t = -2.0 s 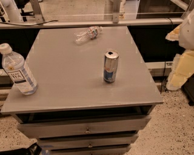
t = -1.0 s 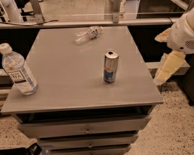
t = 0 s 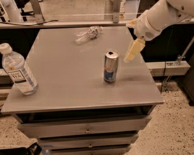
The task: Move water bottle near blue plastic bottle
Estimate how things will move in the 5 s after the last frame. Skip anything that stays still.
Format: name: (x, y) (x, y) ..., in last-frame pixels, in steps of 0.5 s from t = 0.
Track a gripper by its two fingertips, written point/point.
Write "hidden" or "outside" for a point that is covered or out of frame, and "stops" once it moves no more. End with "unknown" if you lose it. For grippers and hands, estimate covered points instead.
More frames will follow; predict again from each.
robot gripper: (125, 61)/(126, 25) (117, 57)/(120, 20) (111, 52)/(115, 19) (106, 49)/(112, 19) (102, 46)/(109, 19) (97, 42)/(108, 18) (92, 39)/(104, 17) (88, 40)/(100, 17) (85, 41)/(96, 17) (82, 41)/(93, 18) (79, 41)/(88, 22)

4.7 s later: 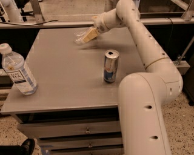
clear empty water bottle: (88, 35) (87, 35) (87, 36) (87, 36) (86, 37) (86, 37) (86, 37) (88, 36) (92, 34) (92, 33) (92, 35)
robot gripper: (81, 42)/(92, 18) (79, 40)/(86, 23) (79, 39)/(84, 26) (81, 37)/(84, 27) (82, 35)/(83, 29) (82, 35)/(83, 29) (82, 35)/(83, 29) (84, 38)/(85, 28) (88, 46)/(90, 25) (91, 49)/(92, 23) (92, 50)/(93, 23)

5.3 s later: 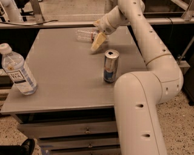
clear empty water bottle: (91, 36) (91, 36) (90, 36) (89, 34) (91, 30) (90, 27) (88, 25) (84, 28) (79, 32) (75, 38) (73, 47)
robot gripper: (92, 50)/(93, 24) (94, 50)/(96, 27) (94, 49)/(98, 33) (96, 43)/(99, 33) (99, 39)/(101, 29) (100, 37)/(102, 25) (99, 35)/(101, 22) (97, 38)/(98, 24) (94, 41)/(93, 26) (91, 45)/(88, 31) (89, 51)/(83, 38)

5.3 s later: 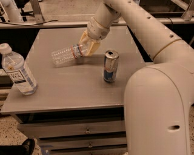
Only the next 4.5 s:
clear empty water bottle: (71, 53) (68, 59) (64, 65) (62, 69) (60, 71) (58, 73) (57, 72) (57, 70) (55, 67) (55, 67)
robot gripper: (88, 55)/(80, 43) (85, 61)/(77, 48) (82, 66)/(74, 53) (80, 70)/(72, 58) (79, 72)/(70, 60) (78, 74)/(68, 61) (84, 77)/(64, 58) (89, 79)/(61, 54) (89, 73)/(61, 45) (89, 64)/(59, 31)

